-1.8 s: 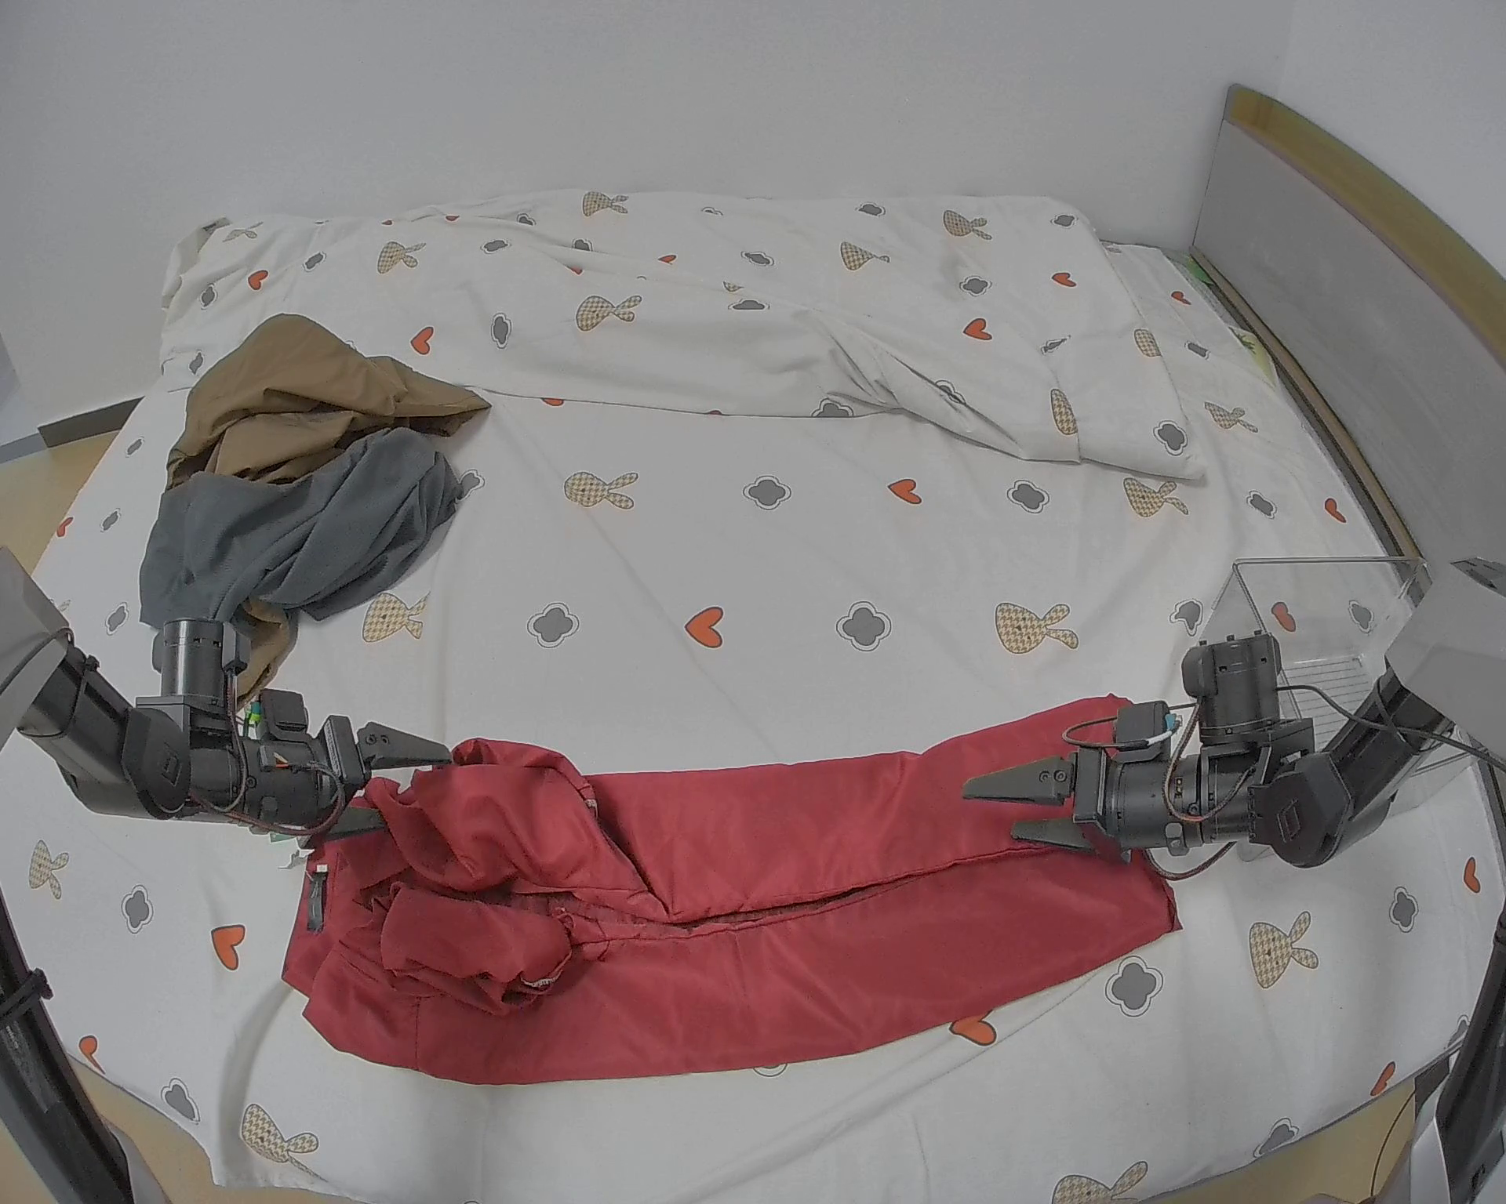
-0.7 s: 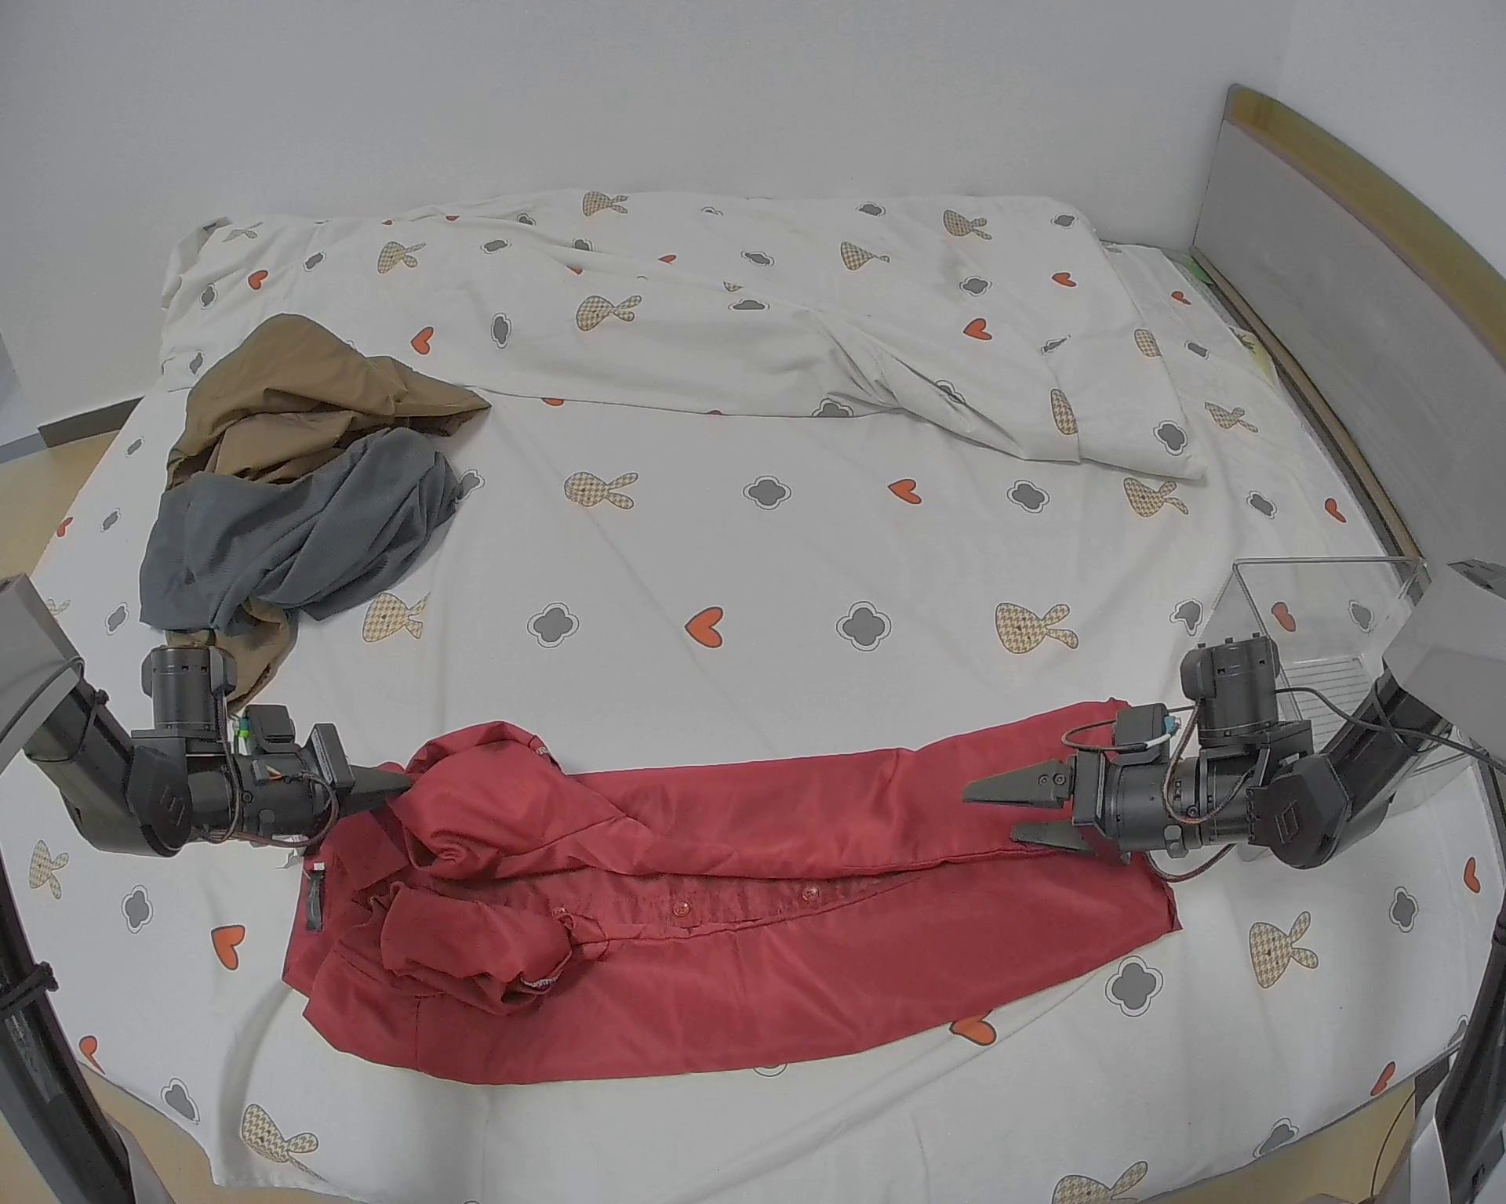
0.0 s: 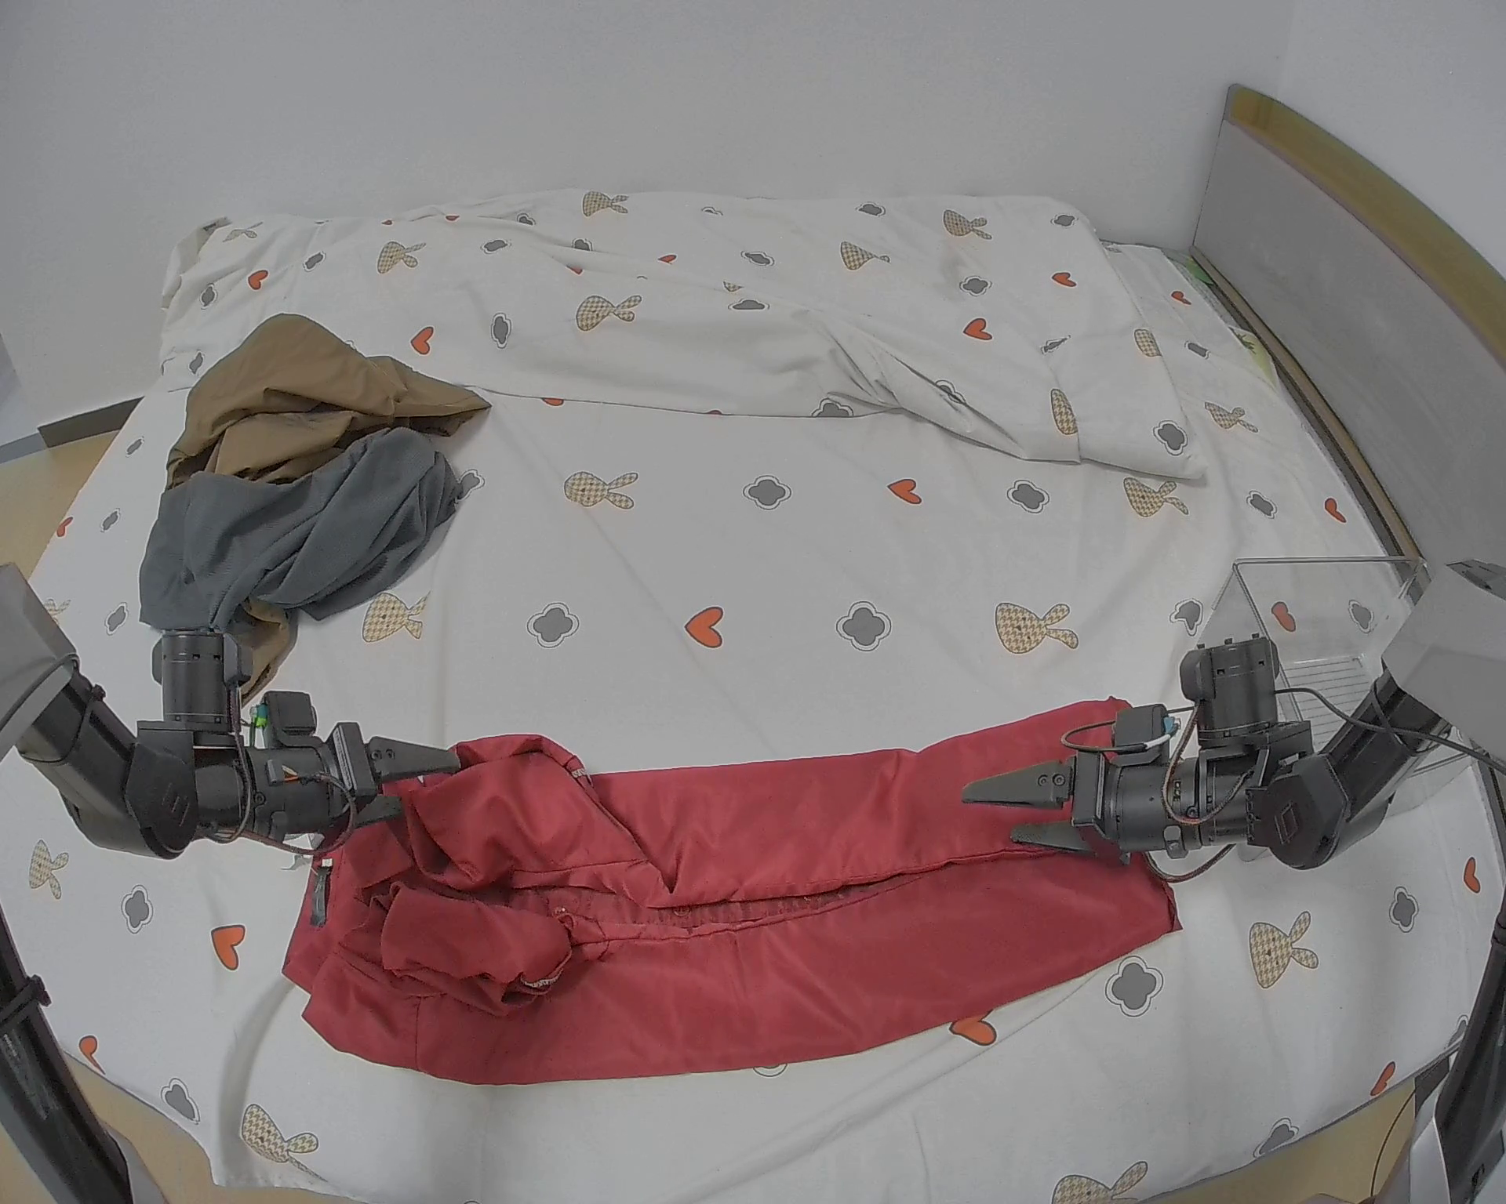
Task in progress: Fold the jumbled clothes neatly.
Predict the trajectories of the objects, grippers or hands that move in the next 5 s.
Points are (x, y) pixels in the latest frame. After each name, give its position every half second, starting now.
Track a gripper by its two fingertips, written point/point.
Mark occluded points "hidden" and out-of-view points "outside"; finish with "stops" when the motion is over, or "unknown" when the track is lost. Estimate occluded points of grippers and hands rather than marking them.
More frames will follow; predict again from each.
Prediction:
robot's left gripper: (419, 794)/(457, 755) (420, 704)/(477, 674) (453, 756)/(523, 782) (479, 736)/(550, 765) (518, 748)/(524, 751) (503, 745)/(507, 746) (520, 827)/(524, 830) (483, 808)/(556, 840) (480, 758)/(558, 763) (526, 850)/(600, 851) (513, 842)/(587, 826)
robot's right gripper: (965, 785)/(1014, 827) (966, 785)/(1015, 827) (965, 785)/(1014, 827) (966, 785)/(1015, 827) (965, 786)/(1015, 828) (963, 788)/(1013, 829) (961, 790)/(1011, 831) (962, 790)/(1011, 830) (961, 790)/(1011, 831) (983, 766)/(1032, 806) (1076, 726)/(1124, 757)

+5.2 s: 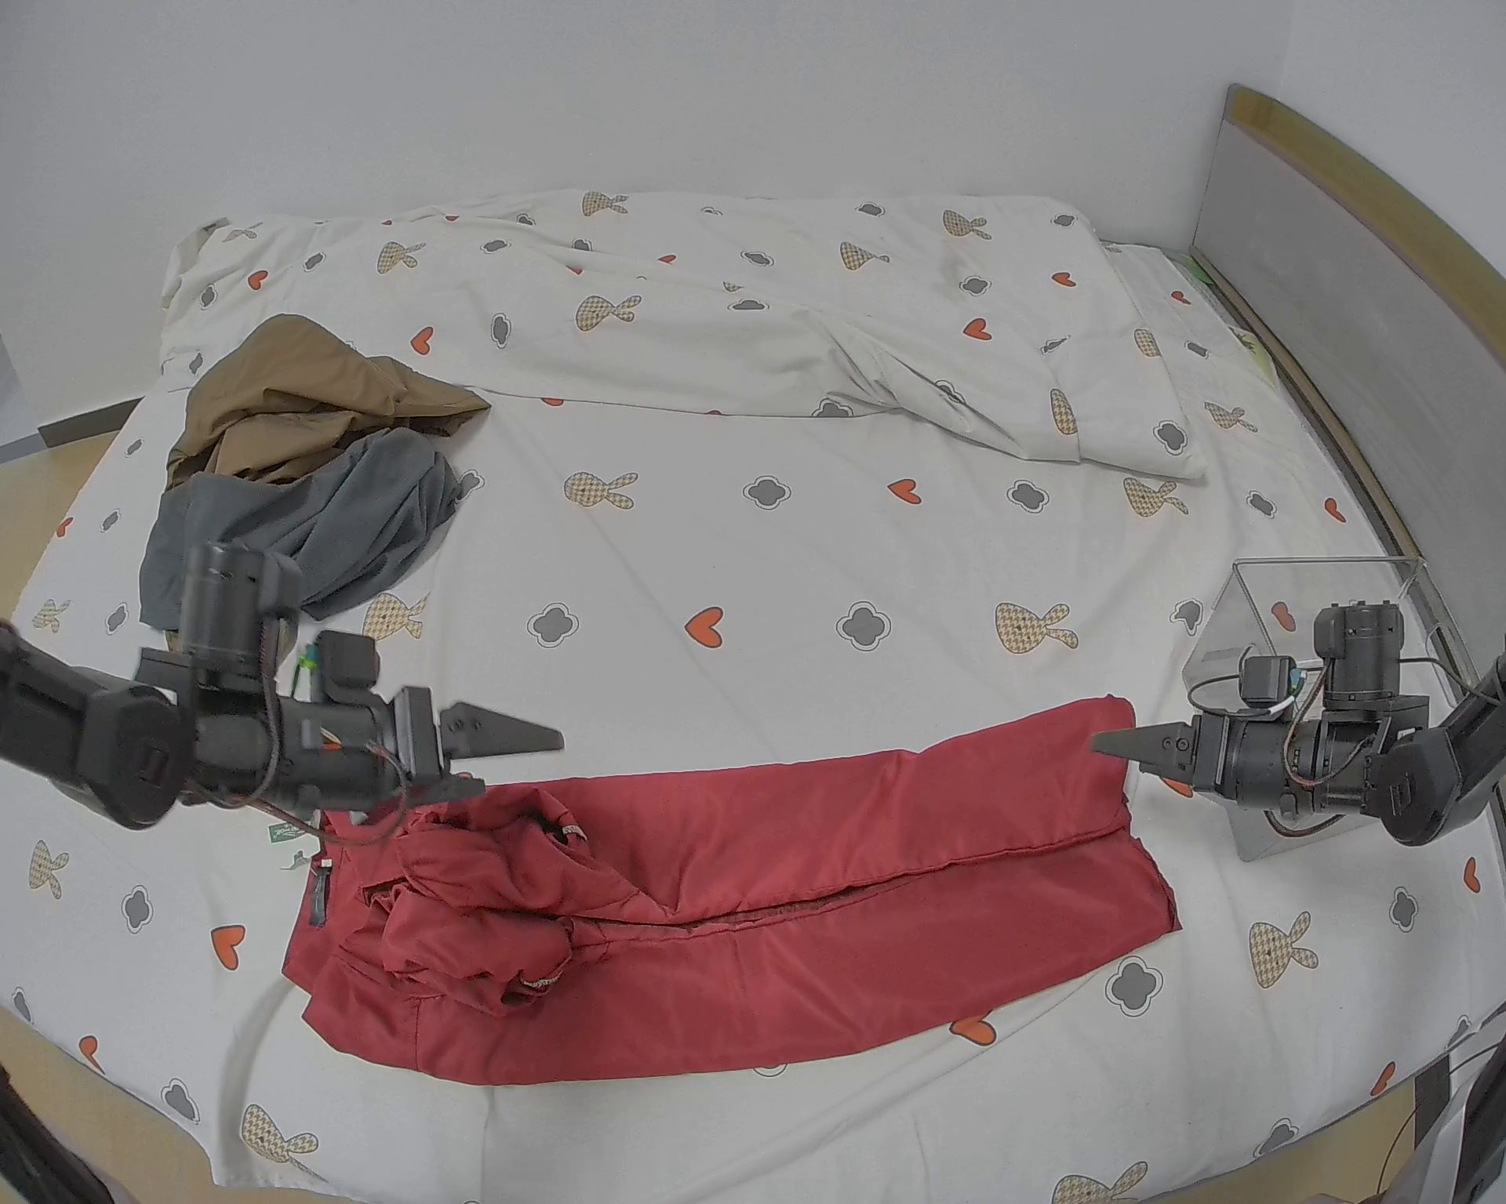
robot's left gripper: (490, 779)/(563, 736) (299, 746)/(346, 642) (234, 688)/(269, 574) (247, 691)/(259, 587) (234, 684)/(243, 582) (236, 688)/(242, 586) stops
robot's right gripper: (1094, 733)/(1143, 758) (1129, 793)/(1180, 803) (1117, 807)/(1168, 820) (1110, 802)/(1158, 811) (1091, 819)/(1135, 832) (1075, 799)/(1105, 831) (1069, 778)/(1095, 811) (1057, 780)/(1089, 811) (1069, 781)/(1104, 812) (1034, 779)/(1071, 807) (1041, 803)/(1055, 813)

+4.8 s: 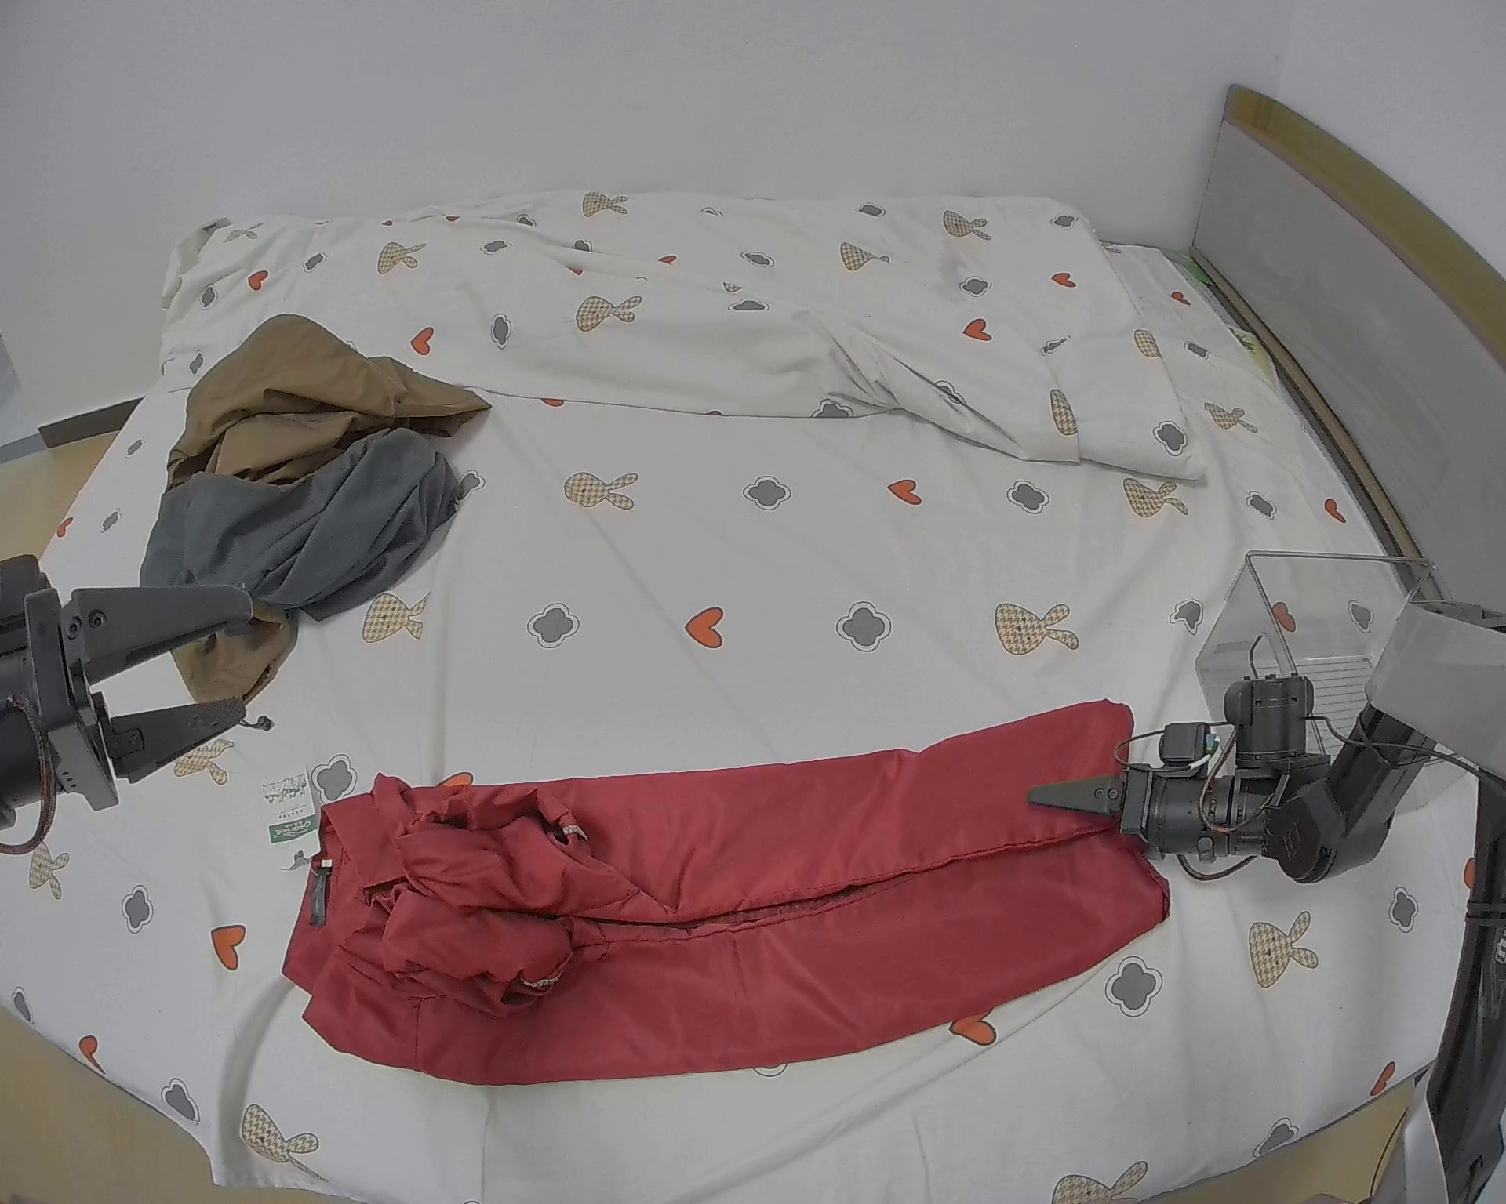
red shirt: (718, 910) (722, 910) (751, 908) (831, 905) (835, 912) (817, 901) (798, 889) (736, 900) (698, 907) (676, 911) (679, 918)
robot's left gripper: (242, 694)/(244, 595) (243, 696)/(244, 597) (245, 698)/(247, 600) (255, 706)/(257, 609) (261, 709)/(263, 613) (264, 709)/(266, 616) (274, 715)/(277, 623) stops
robot's right gripper: (1029, 788)/(1065, 815) (1054, 810)/(1056, 812) (1114, 785)/(1116, 786) (1220, 783)/(1223, 785) (1183, 809)/(1185, 809) (1064, 827)/(1069, 827) (953, 741)/(960, 741) (790, 793)/(799, 792) (686, 812)/(696, 811) (590, 837)/(600, 835) (458, 839)/(601, 814)

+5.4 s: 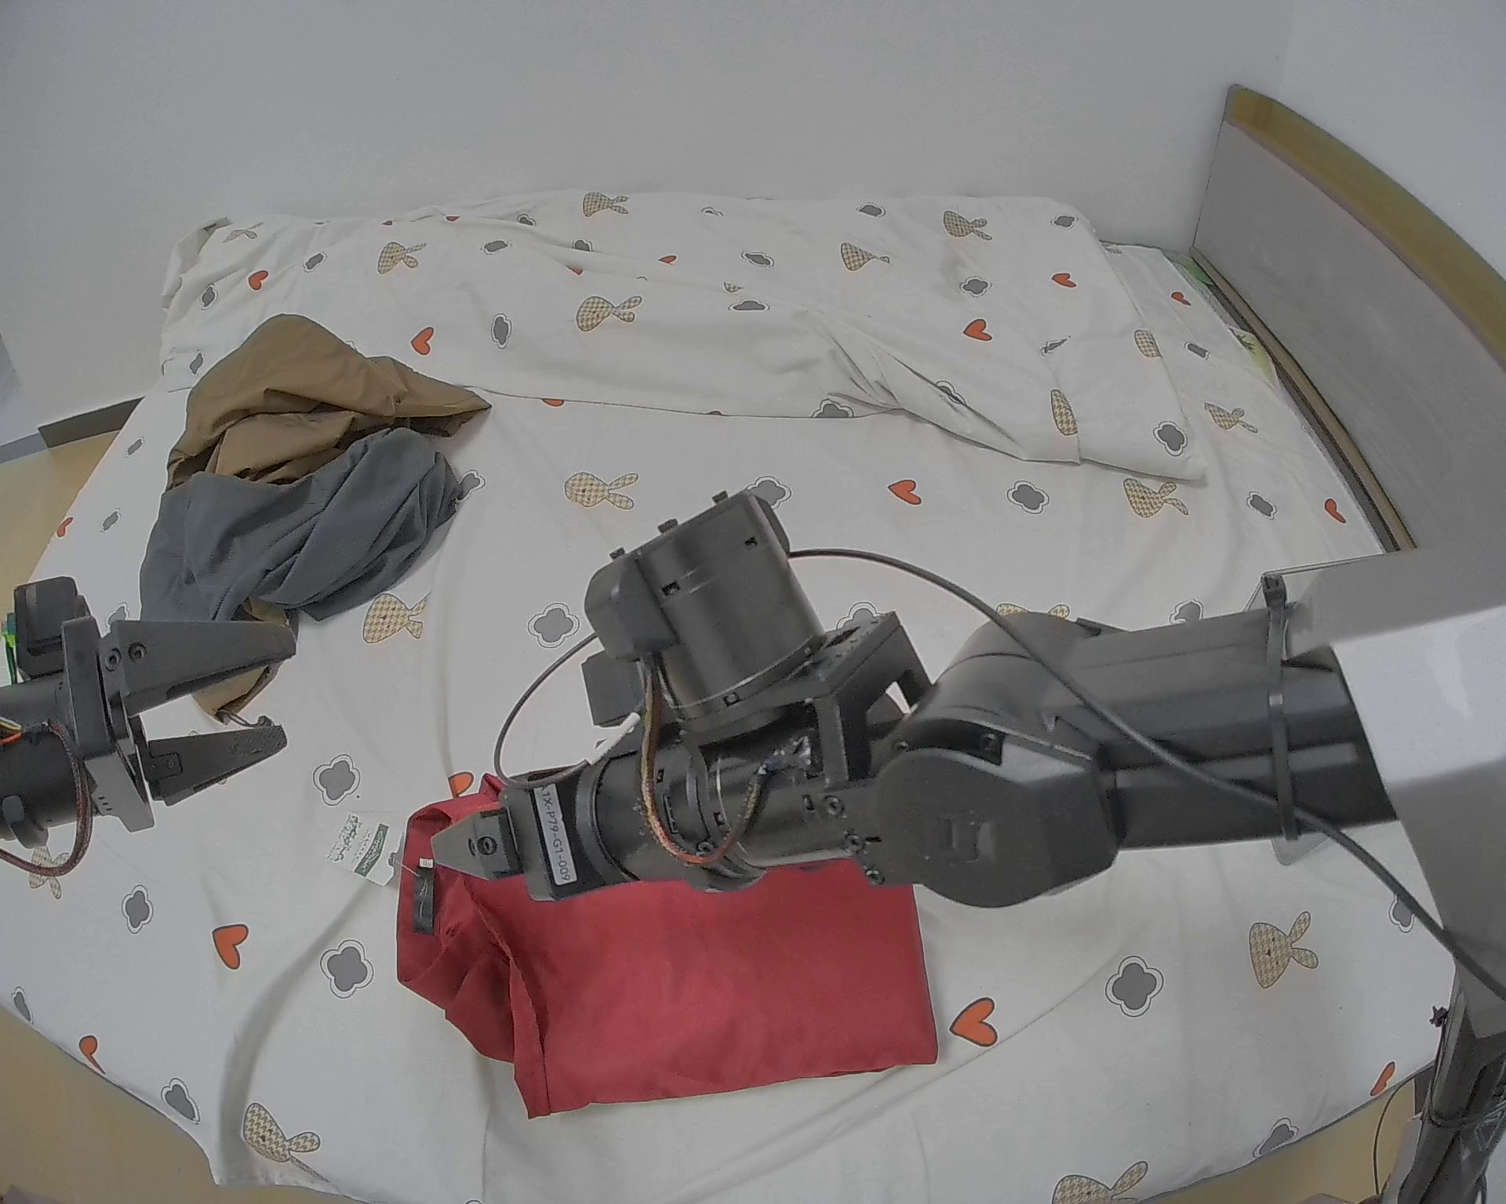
red shirt: (673, 929) (673, 929) (673, 929) (673, 929) (668, 926) (650, 908) stops
robot's left gripper: (284, 723)/(289, 632) (381, 828)/(421, 796) (482, 909)/(532, 910) (522, 910)/(572, 909) (525, 897)/(527, 897) (481, 827)/(483, 826) (477, 837)/(480, 836) (377, 871)/(458, 851) (394, 885)/(465, 867) (385, 862)/(403, 859) (341, 840)/(343, 842)
robot's right gripper: (433, 826)/(587, 801) (624, 828)/(768, 811) (1016, 666)/(1088, 698) (1131, 635)/(1179, 673) (1133, 634)/(1180, 673) (1129, 642)/(1177, 680) (1127, 645)/(1175, 682) (1121, 663)/(1171, 697) (1117, 679)/(1168, 711) (1115, 686)/(1166, 717) (1091, 689)/(1143, 711)

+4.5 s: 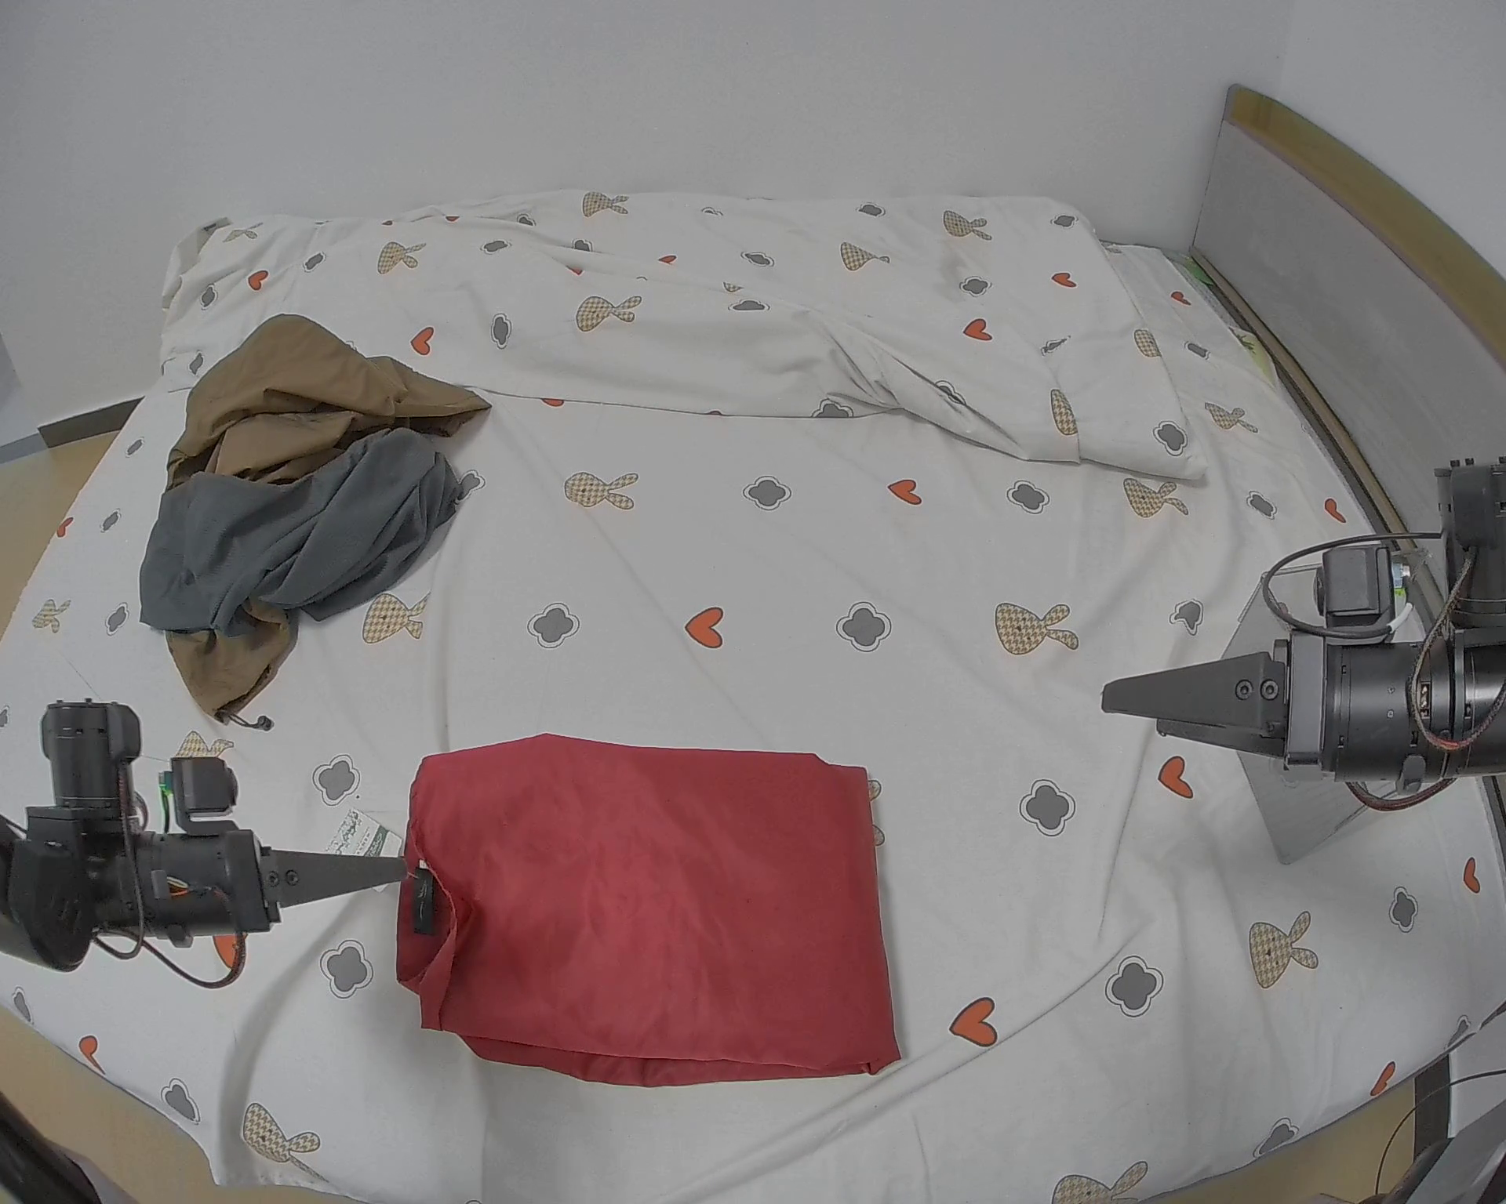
robot's left gripper: (385, 862)/(403, 859) (341, 840)/(343, 842) (385, 889)/(400, 867) (404, 902)/(427, 880) (397, 887)/(422, 865) (403, 891)/(431, 871) (450, 896)/(479, 878) (524, 884)/(555, 869) (552, 897)/(571, 881) (555, 897)/(573, 880) (587, 901)/(606, 885)
robot's right gripper: (1115, 686)/(1166, 717) (1091, 689)/(1143, 711) (1023, 758)/(1085, 773) (984, 819)/(1048, 835) (974, 830)/(1039, 845) (965, 832)/(1031, 846) (965, 832)/(1031, 846) (935, 851)/(1005, 864) (863, 853)/(934, 866) (779, 908)/(854, 910) (752, 916)/(816, 915)

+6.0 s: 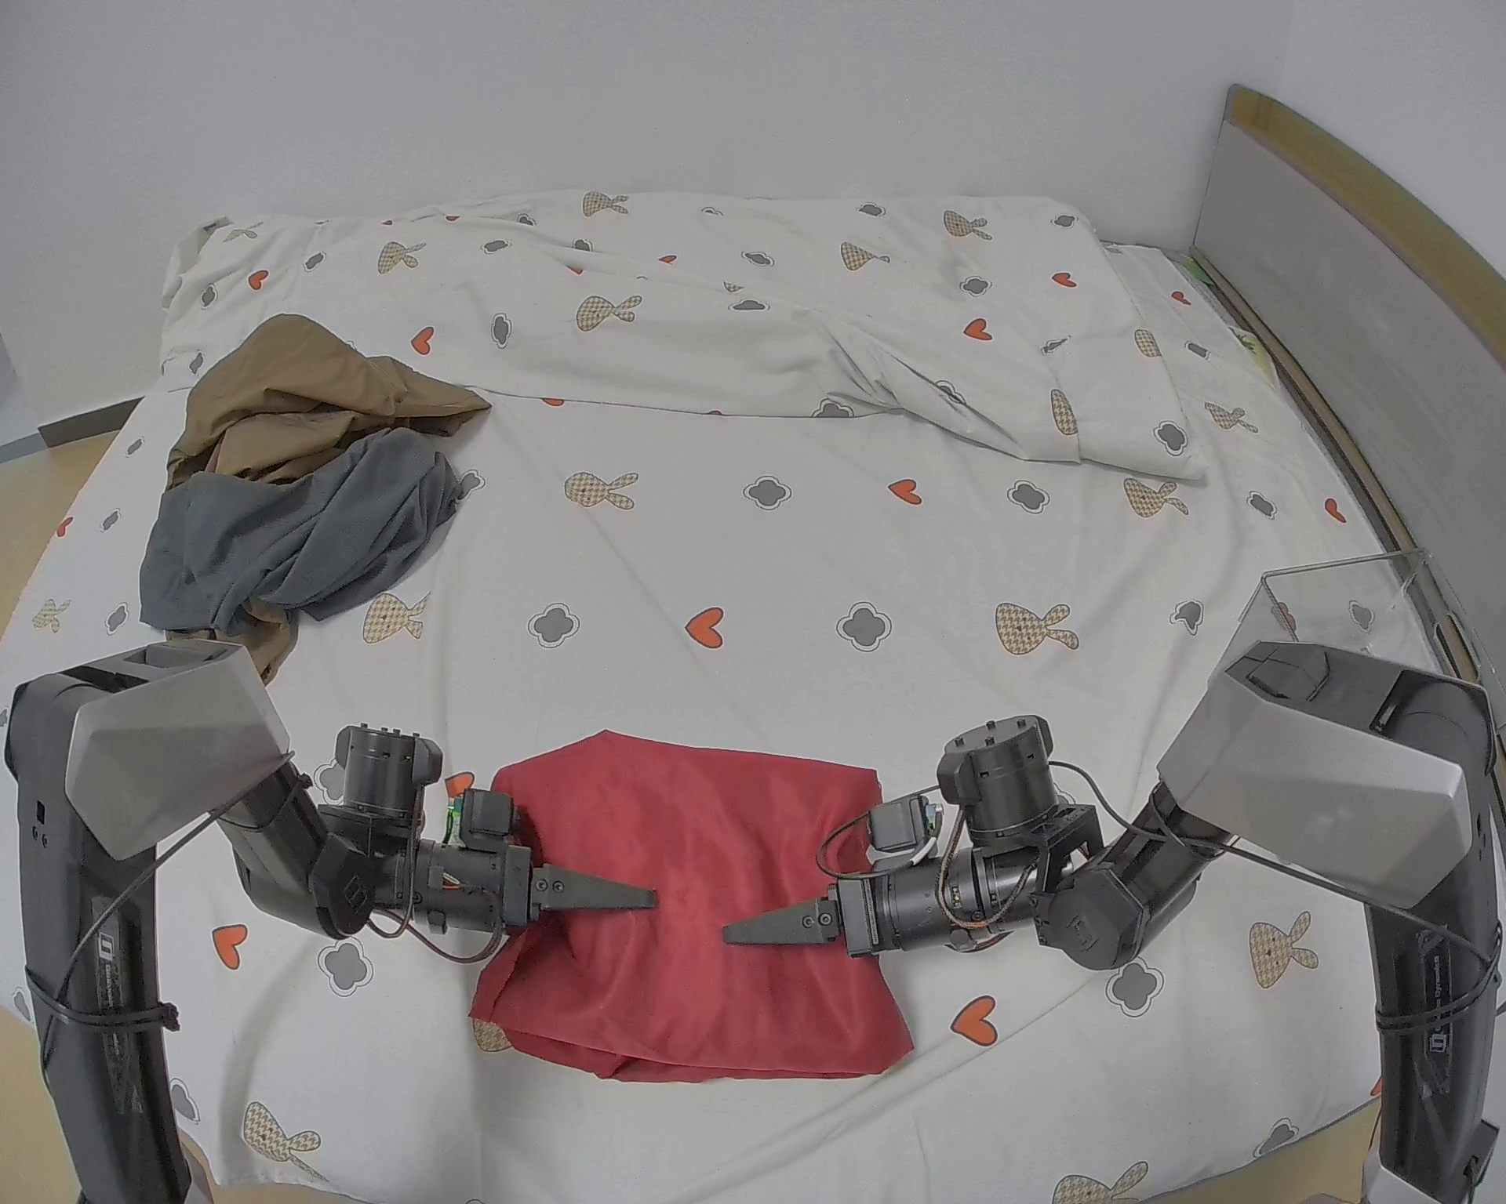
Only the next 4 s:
red shirt: (687, 912) (694, 915) (699, 917) (699, 915) (697, 884) (701, 842) (697, 808) (696, 785) (699, 781)
robot's left gripper: (632, 906)/(654, 894) (662, 914)/(685, 905) (670, 910)/(675, 908) (672, 902)/(676, 901) (661, 862)/(665, 859) (654, 807)/(657, 801) (651, 770)/(653, 761) (640, 734)/(644, 725) (646, 741)/(651, 731)
robot's right gripper: (723, 921)/(782, 916) (710, 924)/(770, 917) (737, 923)/(748, 922) (739, 925)/(750, 924) (747, 869)/(758, 871) (762, 835)/(774, 837) (755, 789)/(768, 792) (765, 757)/(778, 762) (772, 746)/(784, 752)

